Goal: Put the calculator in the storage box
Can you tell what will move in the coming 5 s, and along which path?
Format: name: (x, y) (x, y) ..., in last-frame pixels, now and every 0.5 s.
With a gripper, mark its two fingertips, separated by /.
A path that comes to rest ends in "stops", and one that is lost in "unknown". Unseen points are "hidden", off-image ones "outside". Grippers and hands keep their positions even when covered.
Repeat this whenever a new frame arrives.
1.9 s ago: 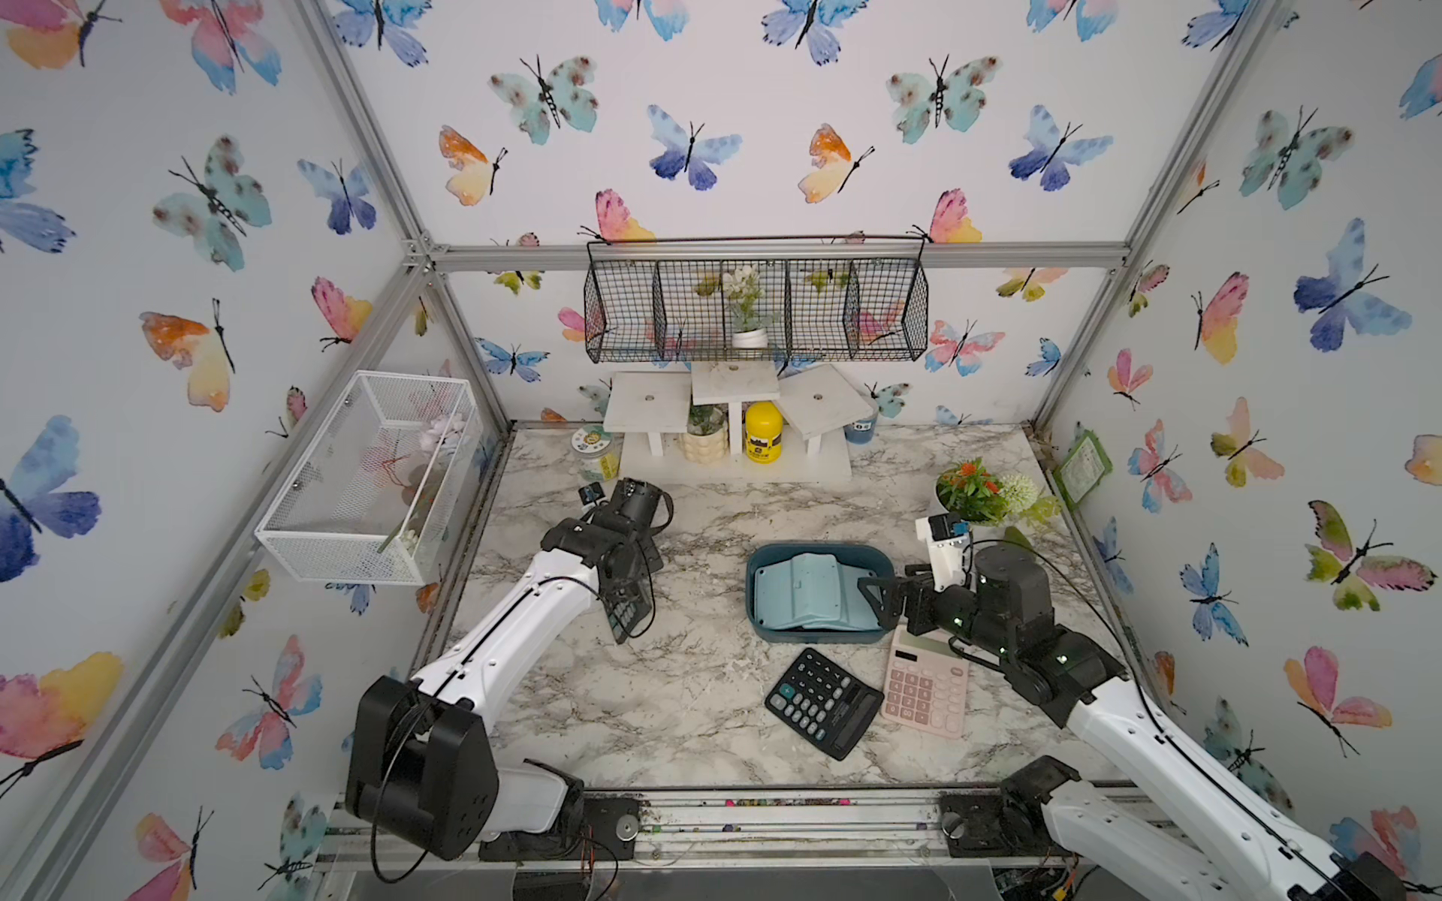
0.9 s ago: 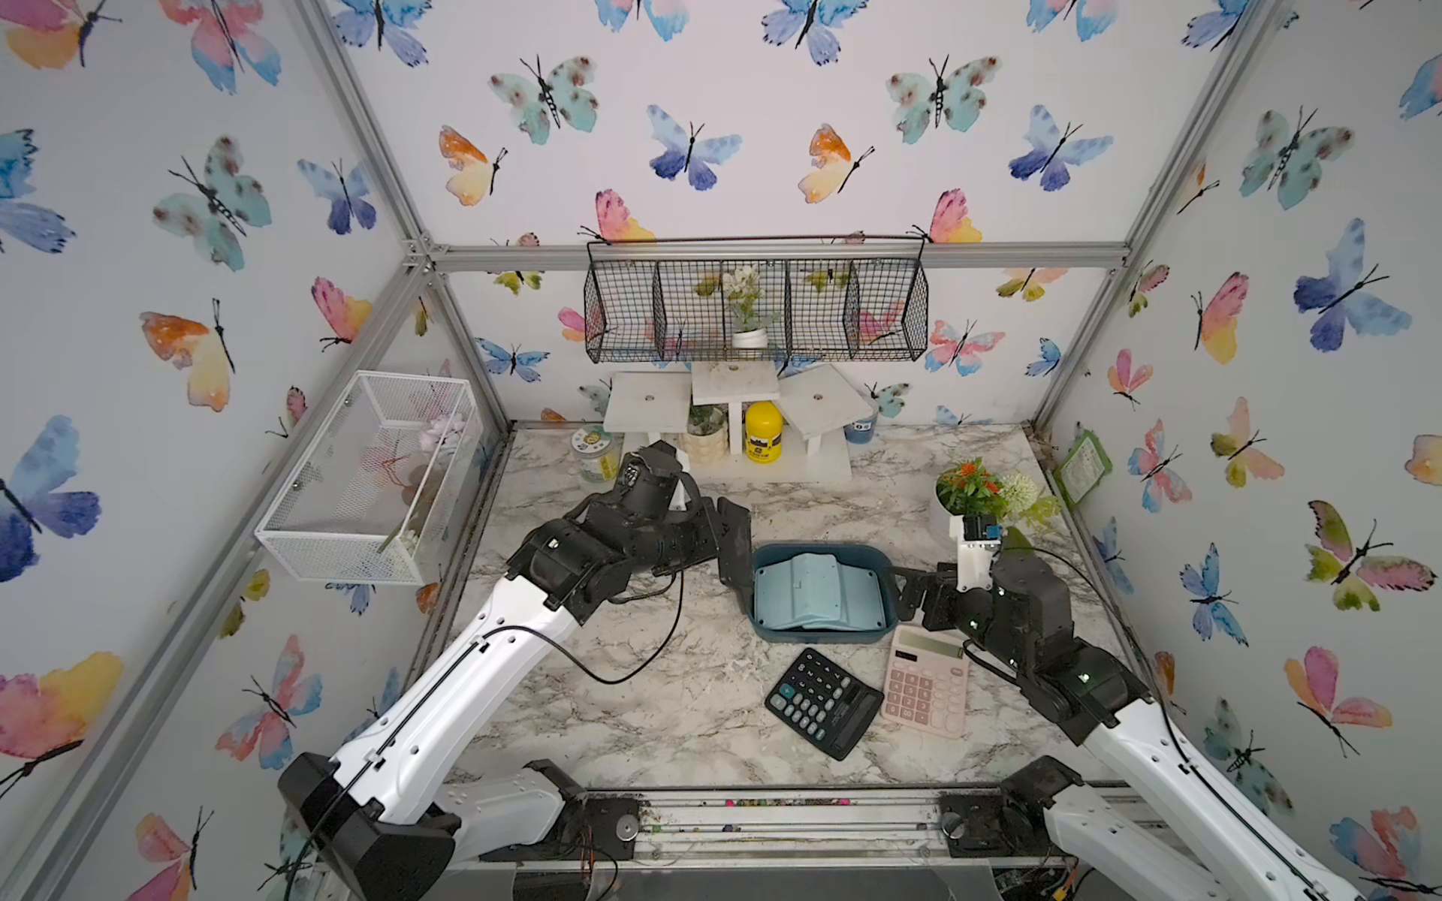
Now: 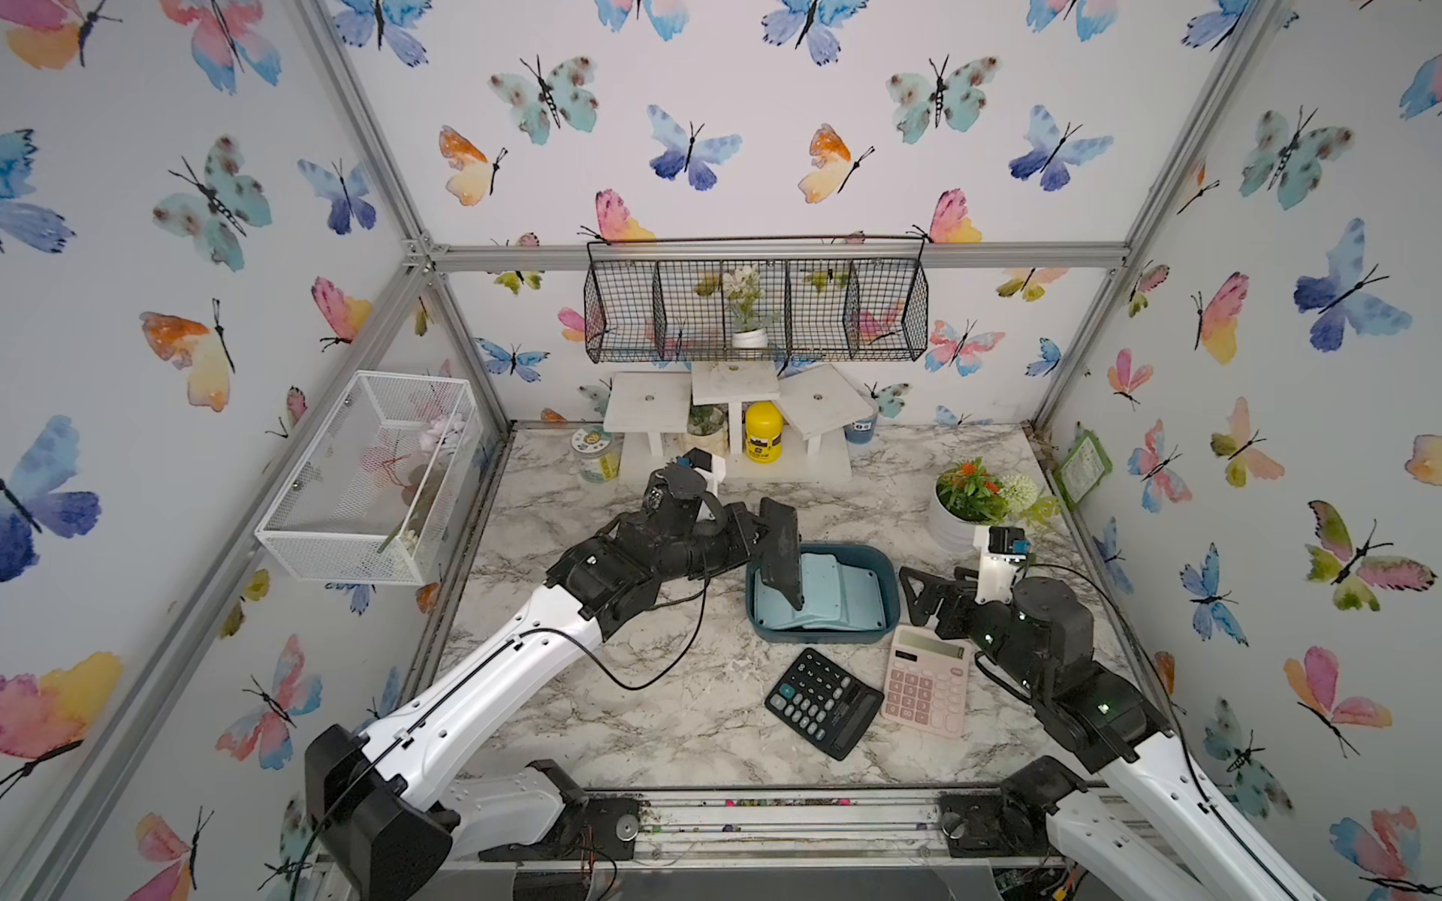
small black calculator: (780, 552) (816, 556) (839, 568) (849, 579) stops
robot's left gripper: (770, 531)/(775, 529) (808, 534)/(812, 531) (825, 547)/(829, 544) (840, 555)/(844, 552) (840, 560)/(844, 557) (841, 563)/(846, 560) (827, 576)/(846, 565) (810, 578)/(833, 567) (820, 594)/(841, 586) (813, 569)/(838, 564) (804, 583)/(831, 580)

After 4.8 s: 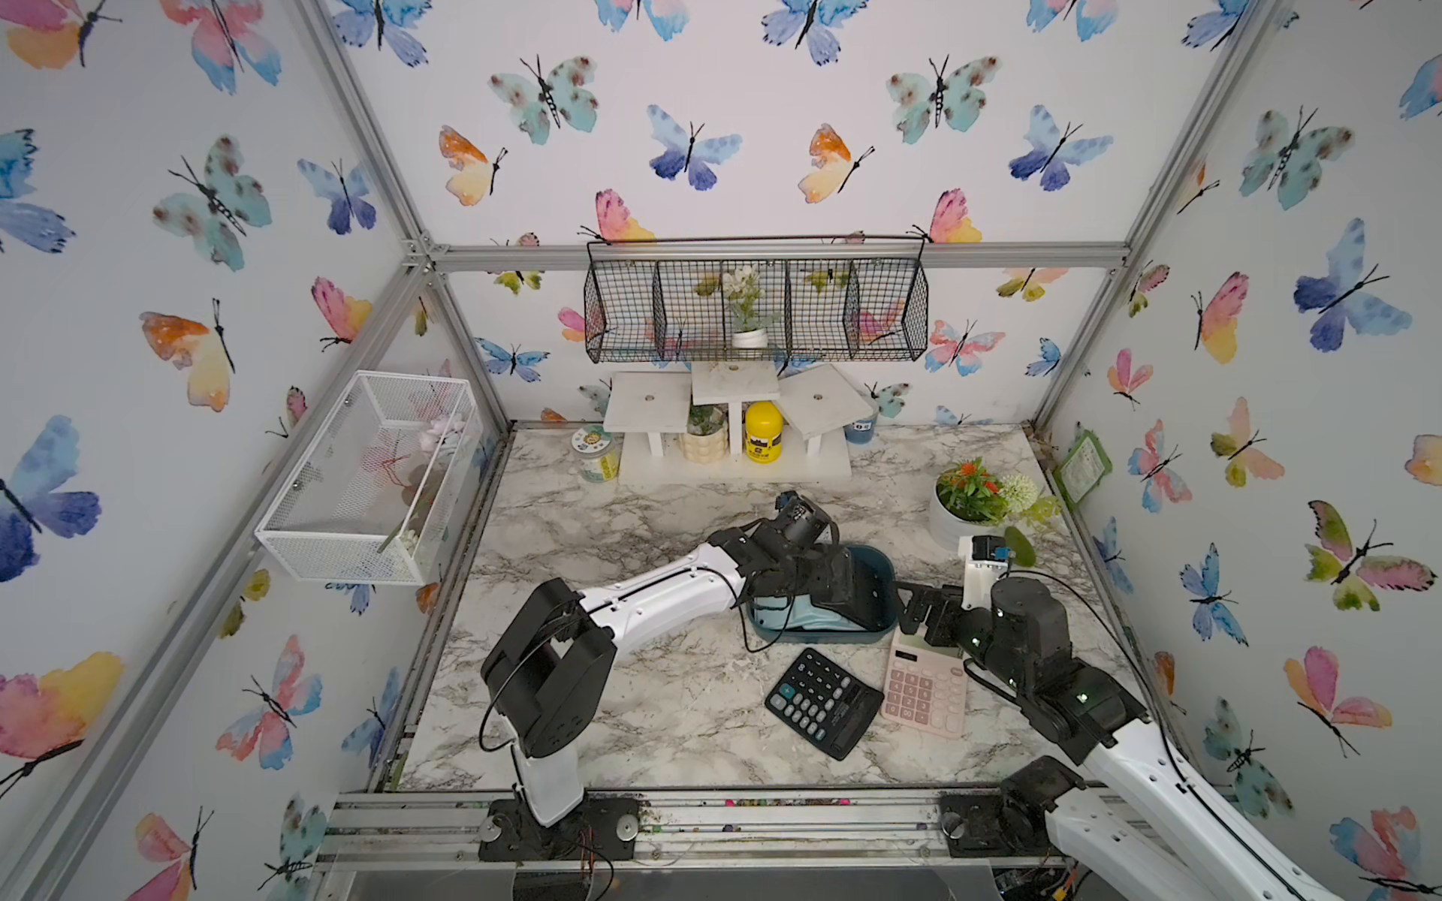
large black calculator: (822, 703) (822, 703) (822, 703) (822, 703) (822, 703) (822, 703) (815, 701) (809, 695) (799, 688) (791, 682) (783, 656)
robot's left gripper: (804, 575)/(832, 572) (812, 587)/(827, 585) (809, 601)/(835, 598) (785, 573)/(833, 569) (727, 597)/(778, 591) (717, 595)/(768, 587) (719, 591)/(769, 584) (717, 592)/(767, 585) (709, 594)/(766, 584) (705, 592)/(763, 583) (681, 580)/(739, 568)
robot's right gripper: (893, 583)/(941, 588) (891, 585)/(939, 590) (887, 591)/(934, 592) (862, 623)/(902, 618) (861, 667)/(898, 669) (853, 700)/(885, 707) (837, 708)/(861, 715) (818, 711)/(839, 715) (813, 686)/(829, 688) (816, 679)/(820, 679) (814, 656)/(817, 655)

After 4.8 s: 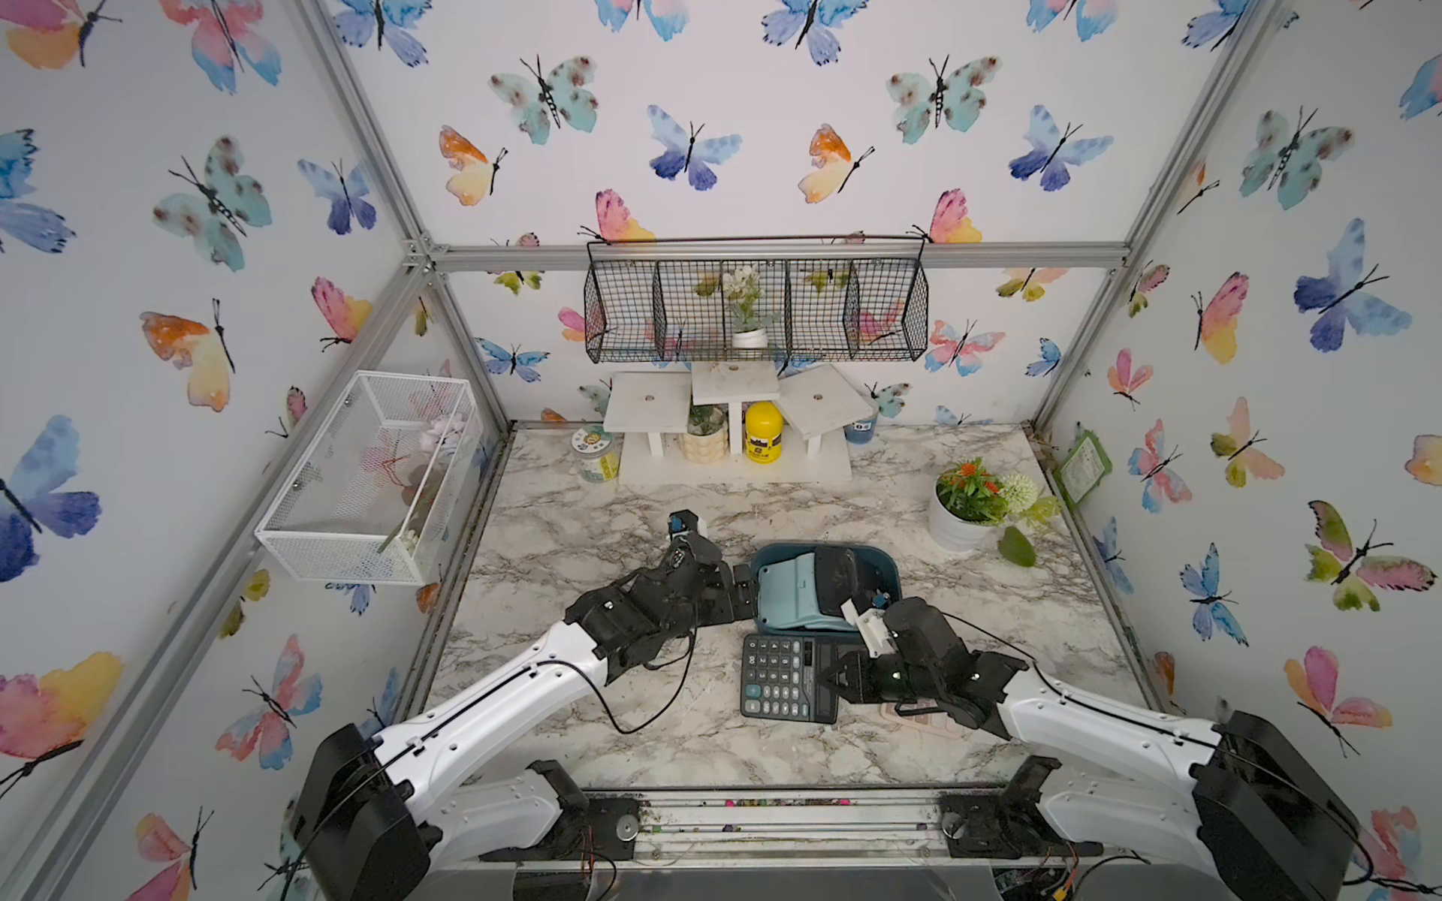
large black calculator: (789, 678) (783, 628) (794, 573) (792, 554) (798, 561) (808, 564) (803, 571) stops
robot's left gripper: (698, 592)/(756, 583) (659, 573)/(716, 557) (653, 571)/(710, 555) (653, 568)/(709, 550) (659, 571)/(713, 554) (698, 585)/(747, 570) (734, 605)/(784, 594) stops
robot's right gripper: (817, 676)/(821, 676) (815, 627)/(818, 625) (834, 577)/(838, 573) (833, 558)/(836, 553) (823, 553)/(823, 548) (817, 558)/(817, 554) (819, 572)/(818, 560) (820, 577)/(821, 550) (828, 579)/(841, 522) (835, 562)/(873, 510) (848, 550)/(902, 536)

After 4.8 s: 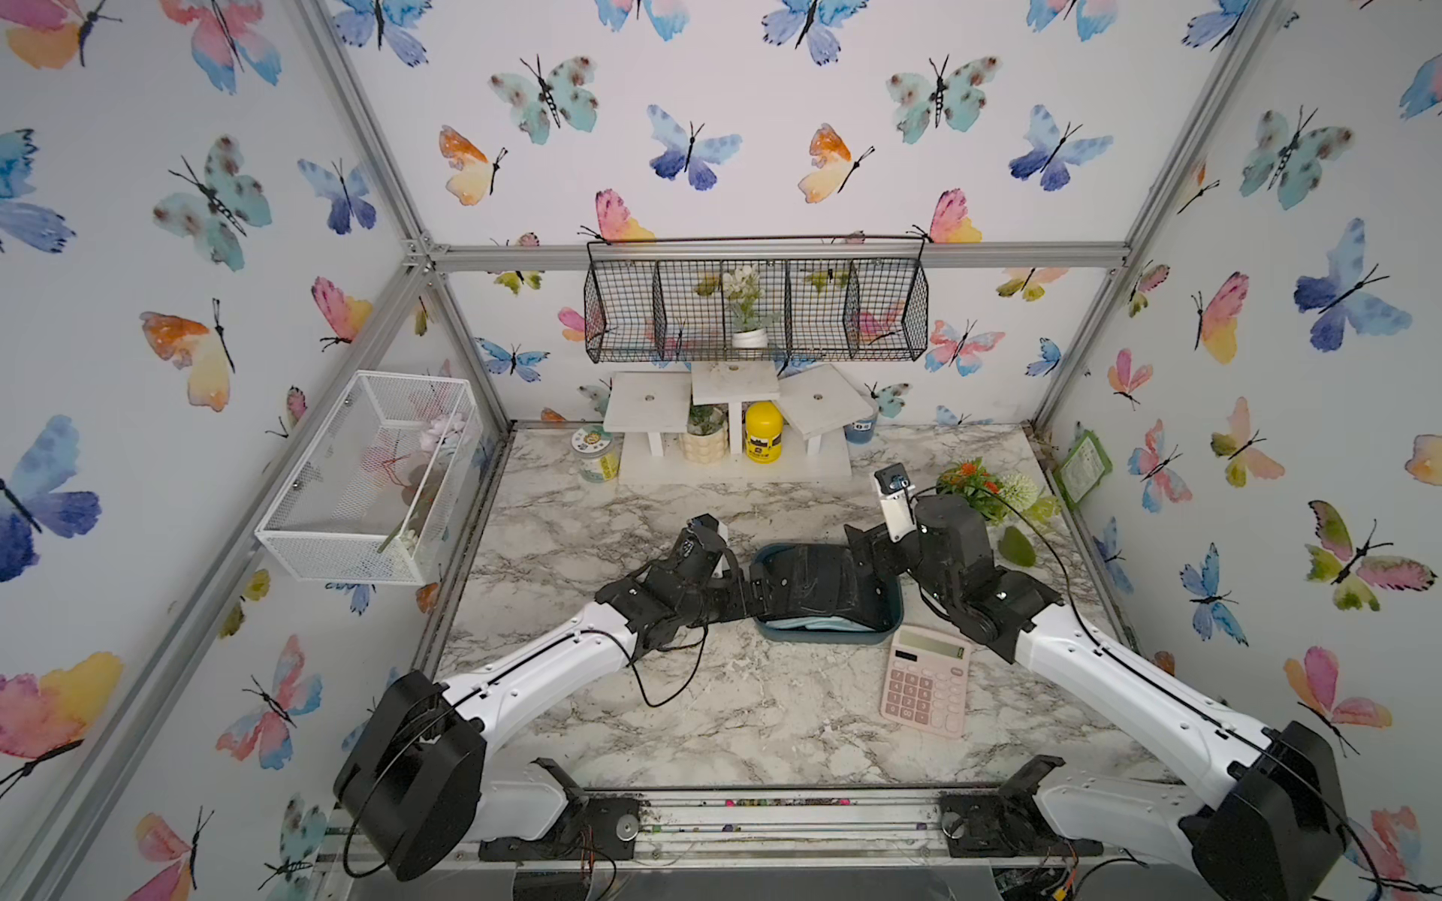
small black calculator: (847, 586) (847, 586) (844, 586) (839, 586) (820, 586) stops
large black calculator: (802, 579) (807, 581) (801, 580) (793, 579) (773, 579) stops
pink calculator: (926, 683) (926, 683) (926, 683) (926, 683) (926, 683) (926, 683) (926, 683) (926, 682) (923, 680) (915, 676) (899, 669)
teal storage box: (825, 592) (825, 592) (819, 592) (811, 592) (787, 592) stops
light blue calculator: (809, 592) (809, 592) (804, 592) (797, 592) (776, 592) stops
robot's left gripper: (728, 600)/(779, 589) (721, 604)/(773, 592) (706, 617)/(757, 603) (703, 611)/(753, 597) (700, 610)/(750, 597) (704, 609)/(755, 598) (727, 605)/(781, 600) (747, 610)/(803, 609) (748, 605)/(805, 605) (752, 603)/(808, 603) (758, 609)/(815, 611)
robot's right gripper: (847, 525)/(904, 501) (870, 577)/(913, 573) (881, 591)/(908, 593) (863, 586)/(882, 590) (831, 586)/(848, 590) (839, 574)/(880, 579) (884, 580)/(936, 591) (908, 623)/(958, 651) (916, 653)/(964, 690) (892, 646)/(933, 683) (888, 637)/(927, 675)

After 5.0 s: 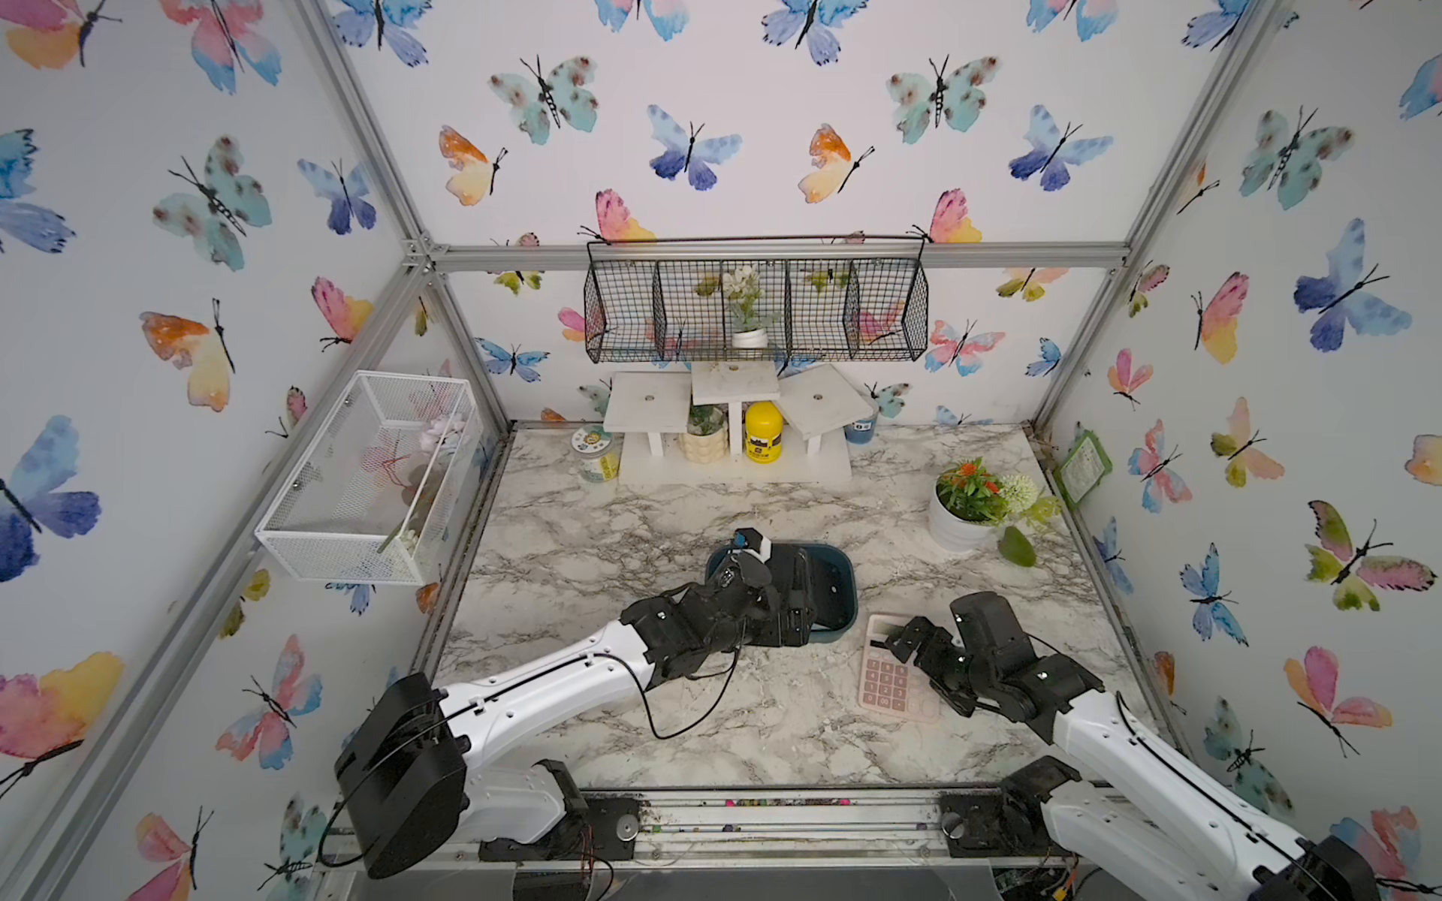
small black calculator: (813, 586) (813, 586) (812, 581) (807, 561) stops
pink calculator: (899, 669) (897, 669) (887, 662) (872, 662) (872, 662) (869, 662) (860, 666) (852, 667) (840, 669) (834, 665) (830, 652)
teal storage box: (780, 592) (780, 592) (779, 586) (775, 565) stops
robot's left gripper: (758, 609)/(815, 611) (780, 641)/(835, 645) (789, 641)/(844, 642) (789, 610)/(842, 608) (803, 622)/(857, 625) (791, 661)/(846, 665) (794, 677)/(848, 681) (796, 680)/(850, 683) (775, 671)/(830, 669) (726, 635)/(779, 625) (693, 622)/(745, 607)
robot's right gripper: (887, 637)/(927, 675) (905, 664)/(949, 703) (877, 664)/(916, 693) (860, 675)/(891, 696) (872, 626)/(912, 637) (863, 595)/(915, 596) (863, 631)/(907, 632) (862, 657)/(892, 662) (858, 654)/(878, 658) (857, 657)/(873, 660) (856, 642)/(860, 643)

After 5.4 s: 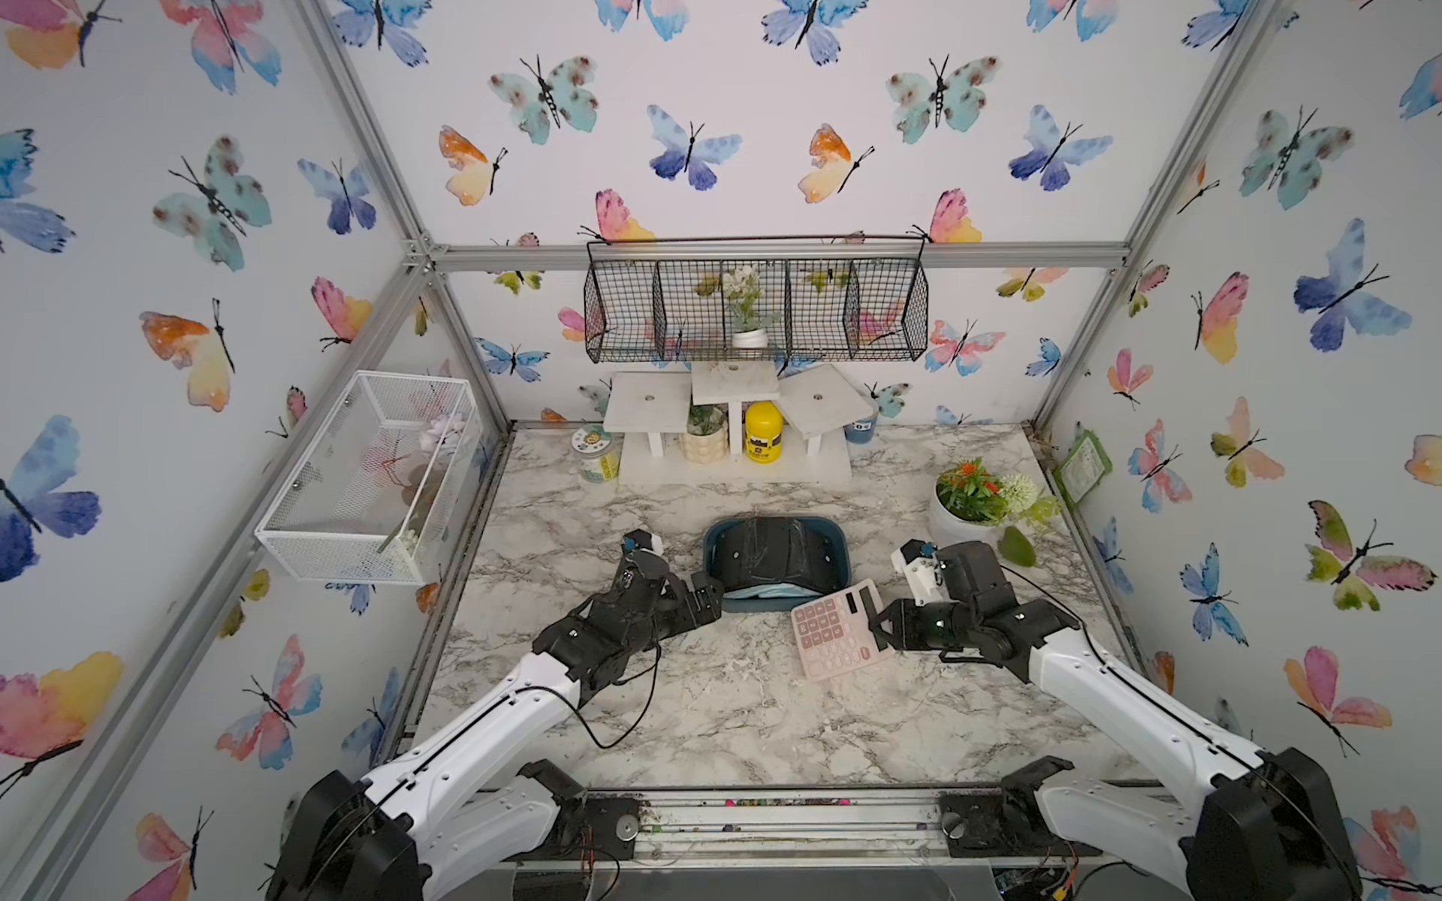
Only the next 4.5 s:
pink calculator: (840, 631) (861, 587) (882, 543) (864, 541) (847, 541) (845, 545) (839, 550) (834, 552) (825, 556) (813, 559)
robot's right gripper: (870, 623)/(874, 623) (905, 577)/(910, 577) (915, 543)/(921, 543) (877, 526)/(883, 526) (857, 520)/(863, 519) (852, 524)/(858, 523) (847, 526)/(852, 524) (829, 533)/(854, 526) (808, 536)/(833, 529) (787, 534)/(812, 528)

